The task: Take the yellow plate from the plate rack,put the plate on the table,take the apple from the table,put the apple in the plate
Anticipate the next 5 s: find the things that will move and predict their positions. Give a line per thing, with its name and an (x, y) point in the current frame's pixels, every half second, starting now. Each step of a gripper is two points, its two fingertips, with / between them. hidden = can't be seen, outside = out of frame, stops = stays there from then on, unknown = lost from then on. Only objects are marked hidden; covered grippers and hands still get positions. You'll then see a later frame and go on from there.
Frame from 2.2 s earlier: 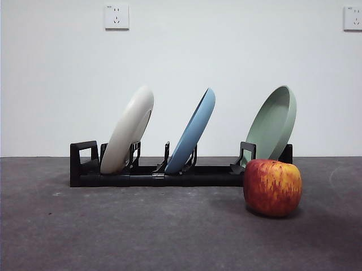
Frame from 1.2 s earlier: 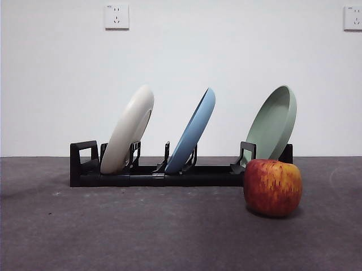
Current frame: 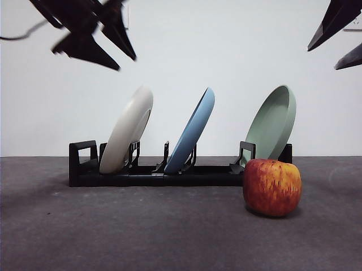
pale cream plate: (127, 130) (127, 129) (115, 99) (61, 3) (86, 77) (132, 171) (145, 205) (145, 209) stops
red and yellow apple: (273, 187) (273, 187) (273, 187) (273, 187) (273, 187) (273, 187) (273, 187) (273, 187) (276, 187) (280, 186) (275, 144)
left gripper: (119, 69)/(136, 60) (131, 99)/(148, 94) (137, 85)/(144, 86) outside outside (182, 181)/(189, 191) (185, 187)/(208, 206) outside outside outside outside
right gripper: (308, 50)/(335, 69) (309, 52)/(335, 70) (309, 52)/(335, 70) (308, 52)/(335, 70) (309, 52)/(335, 70) (309, 52)/(335, 70) (309, 49)/(337, 67) (284, 23)/(322, 50) (263, 80)/(309, 96) (254, 188)/(303, 180) (246, 160)/(295, 151)

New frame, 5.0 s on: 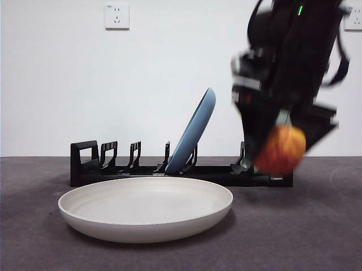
red and yellow apple: (278, 149) (204, 39) (156, 147) (155, 185) (152, 185) stops
right gripper: (249, 165)/(298, 155) (173, 46)/(220, 59) (125, 165)/(176, 156) (126, 206)/(176, 193) (125, 202)/(177, 192) (130, 150)/(181, 149) (141, 63)/(184, 76) outside outside (348, 7)/(361, 17) outside

